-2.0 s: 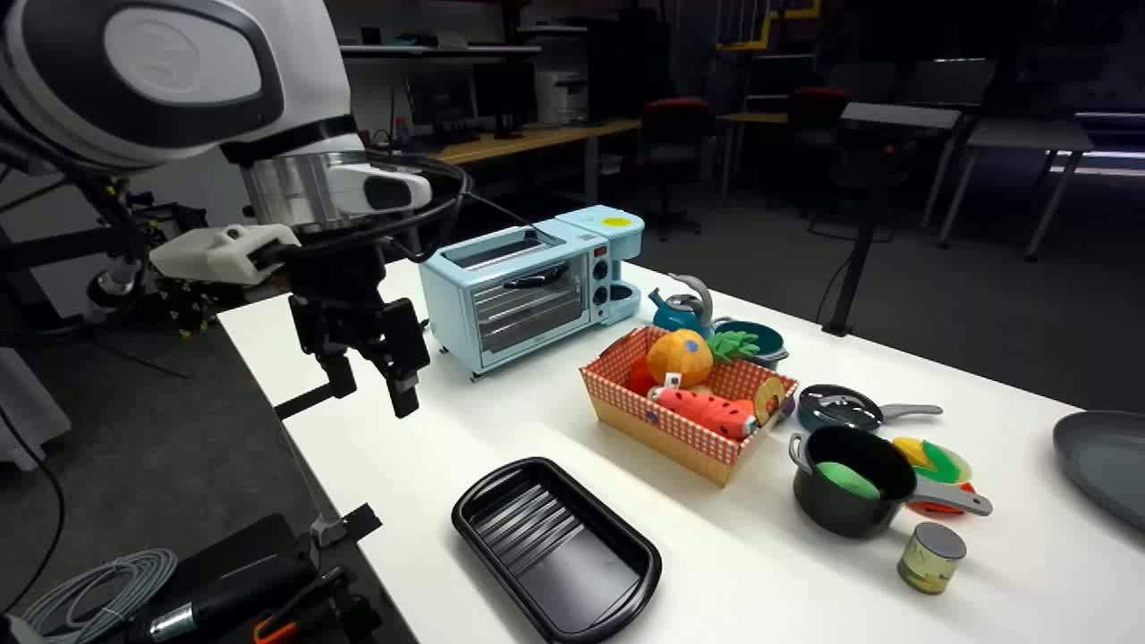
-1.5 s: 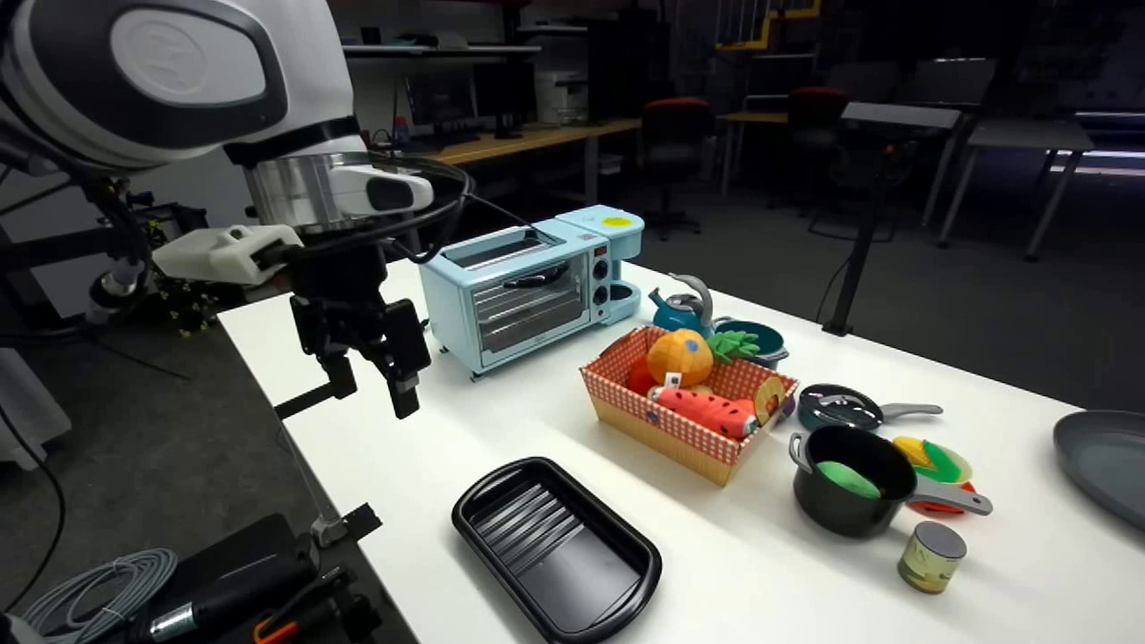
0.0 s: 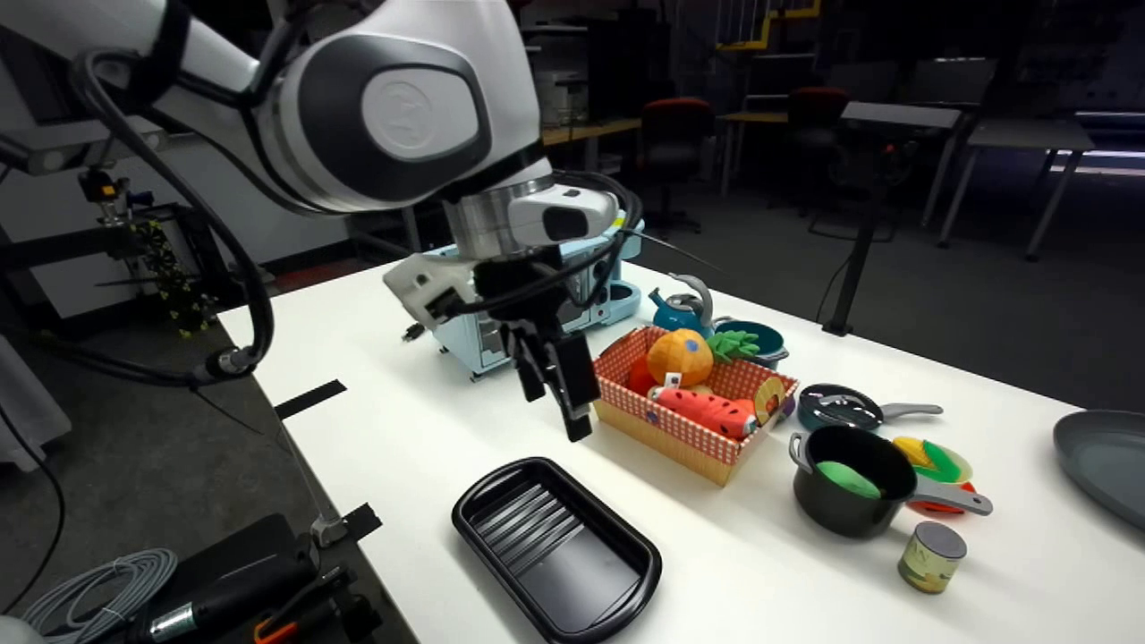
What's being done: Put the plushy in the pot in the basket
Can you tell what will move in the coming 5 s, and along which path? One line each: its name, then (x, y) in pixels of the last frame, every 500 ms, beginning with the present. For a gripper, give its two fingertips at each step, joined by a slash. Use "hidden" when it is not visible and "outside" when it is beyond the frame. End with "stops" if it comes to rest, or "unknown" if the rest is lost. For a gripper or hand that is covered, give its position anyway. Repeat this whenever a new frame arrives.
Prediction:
gripper: (577, 435)/(536, 400) (680, 449)/(632, 407) (681, 447)/(634, 406) (725, 453)/(680, 406) (815, 455)/(778, 402) (869, 458)/(842, 404) (856, 478)/(836, 427) (863, 471)/(845, 418) (868, 457)/(851, 402) (853, 509)/(835, 450) (833, 490)/(815, 434)

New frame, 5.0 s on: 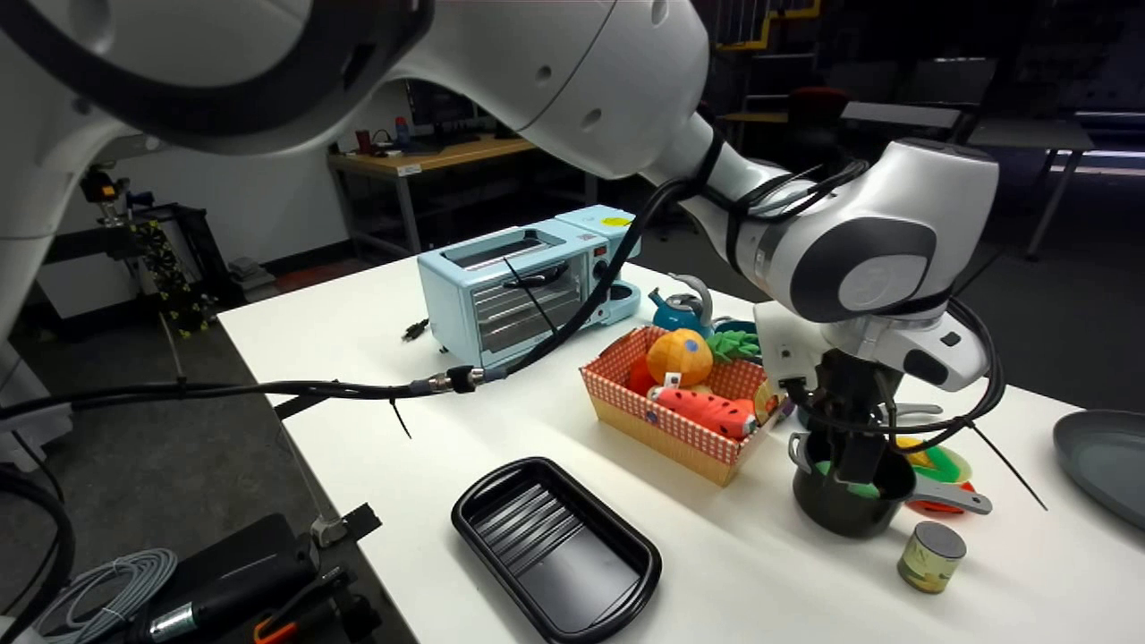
green plush toy: (848, 483) (848, 483) (848, 483) (848, 483) (846, 482) (843, 481) (842, 481) (847, 478) (840, 422) (831, 352) (755, 329)
gripper: (833, 490)/(815, 434) (844, 491)/(823, 434) (891, 479)/(861, 422) (904, 503)/(870, 445) (873, 490)/(841, 436) (864, 496)/(833, 443) (862, 504)/(836, 458) (852, 494)/(843, 478) (867, 437)/(861, 429) (848, 349)/(841, 342) (763, 322)/(756, 317)

